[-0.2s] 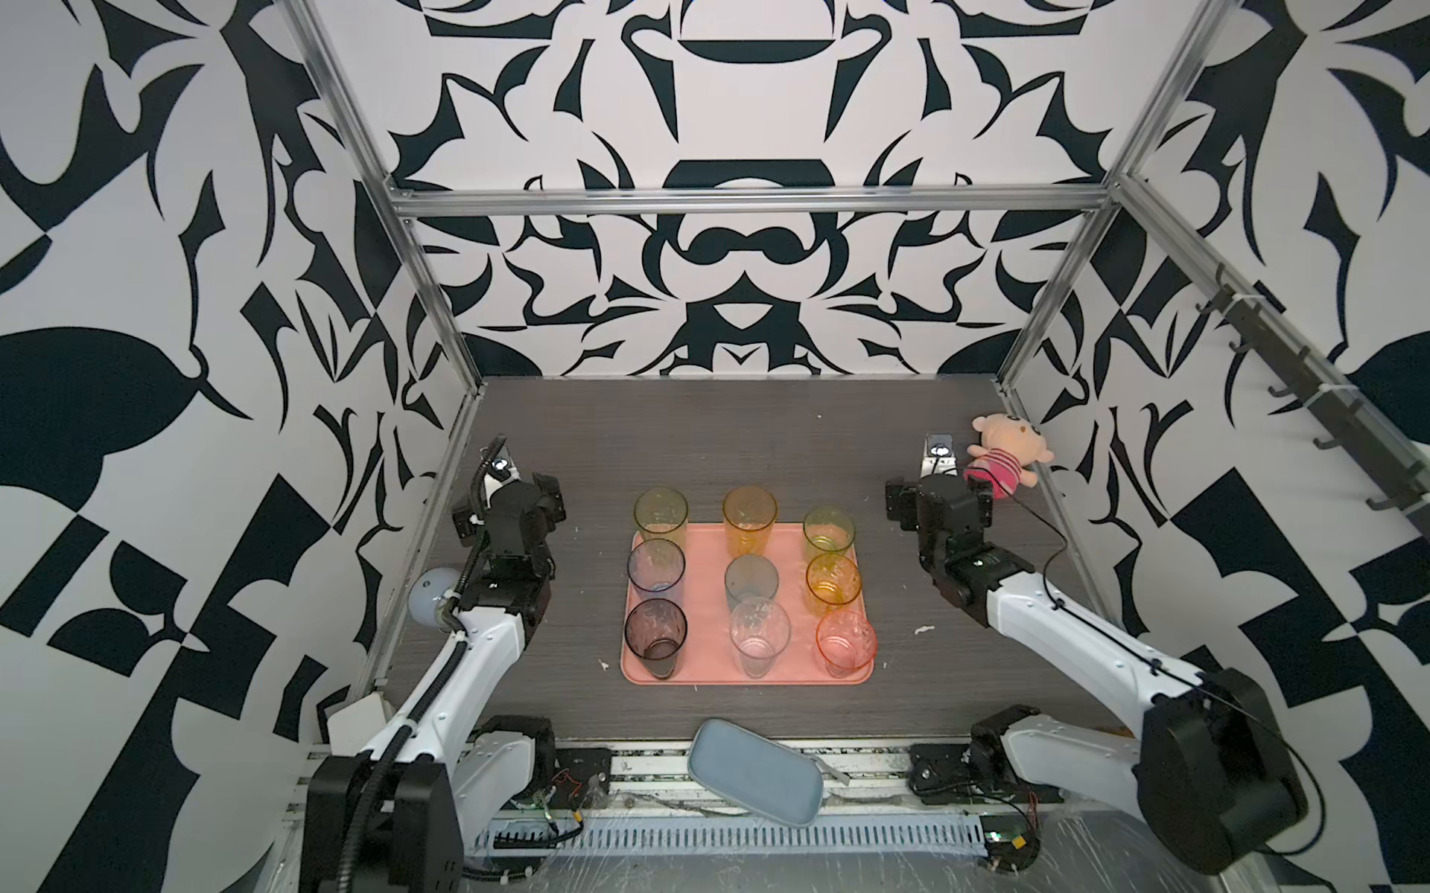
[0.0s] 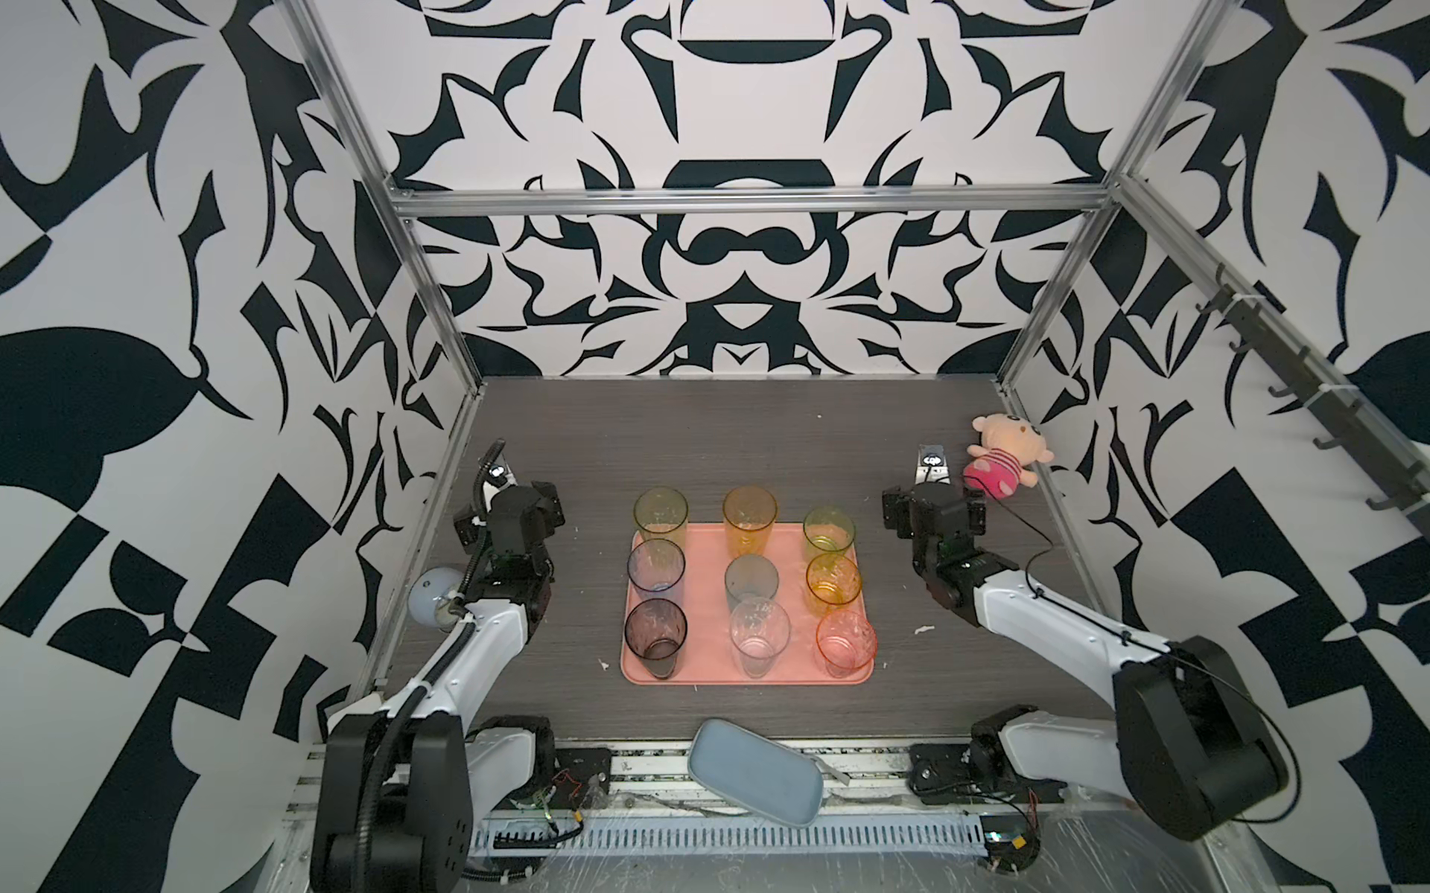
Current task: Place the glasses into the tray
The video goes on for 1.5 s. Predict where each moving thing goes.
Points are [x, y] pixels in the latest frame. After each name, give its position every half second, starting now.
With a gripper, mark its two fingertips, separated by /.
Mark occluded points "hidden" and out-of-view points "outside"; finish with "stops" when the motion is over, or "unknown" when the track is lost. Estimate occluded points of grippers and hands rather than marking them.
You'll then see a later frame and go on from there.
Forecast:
robot's left gripper: [472, 503]/[533, 483] [486, 518]/[543, 499] [502, 520]/[557, 505] [500, 513]/[556, 497]

